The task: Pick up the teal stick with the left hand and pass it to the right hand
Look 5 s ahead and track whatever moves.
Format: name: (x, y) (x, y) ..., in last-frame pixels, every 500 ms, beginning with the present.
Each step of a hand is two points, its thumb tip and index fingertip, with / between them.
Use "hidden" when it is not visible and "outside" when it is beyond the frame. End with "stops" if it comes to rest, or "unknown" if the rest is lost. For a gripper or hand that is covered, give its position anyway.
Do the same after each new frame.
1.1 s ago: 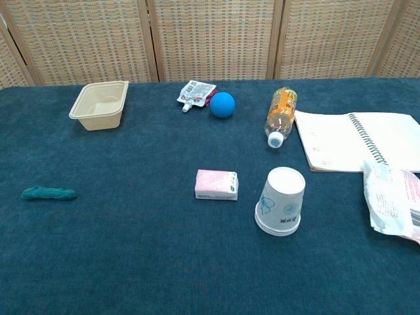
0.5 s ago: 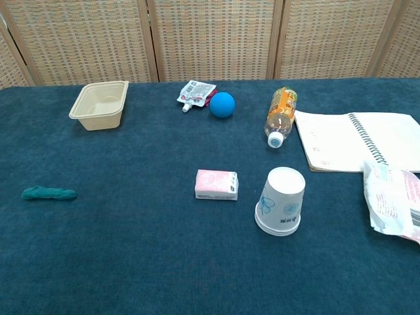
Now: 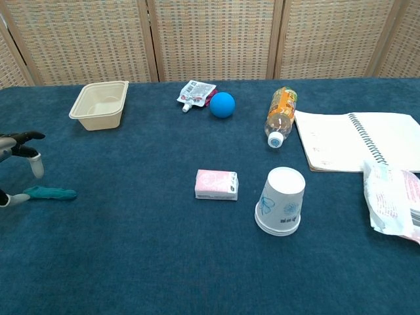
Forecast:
teal clay stick: (49, 193) (49, 193) (50, 193) (49, 195) (48, 195) (56, 178) (114, 131) (215, 91) (276, 84) (291, 80) (295, 78)
left robot hand: (29, 196)/(39, 177) (32, 198)/(41, 182) (35, 198)/(41, 185) (36, 198)/(39, 189) (35, 198)/(37, 190) (46, 184)/(46, 175) (106, 144)/(106, 133) (206, 111)/(203, 99) (265, 107)/(259, 96) (281, 103)/(274, 92) (286, 100)/(278, 90)
right robot hand: outside outside outside outside outside outside outside outside (349, 77)/(318, 35) (317, 71)/(296, 43) (311, 68)/(298, 50)

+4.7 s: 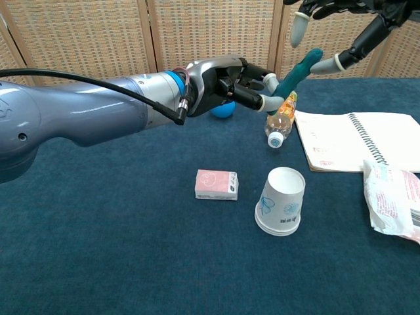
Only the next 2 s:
teal clay stick: (293, 79) (296, 77) (297, 74) (298, 73) (293, 66)
left robot hand: (283, 101)/(276, 91) (287, 100)/(280, 89) (286, 97)/(278, 87) (287, 99)/(279, 89) (256, 97)/(251, 89)
right robot hand: (311, 70)/(294, 46) (310, 66)/(301, 53) (309, 69)/(302, 57) (310, 63)/(304, 54) (322, 53)/(316, 47)

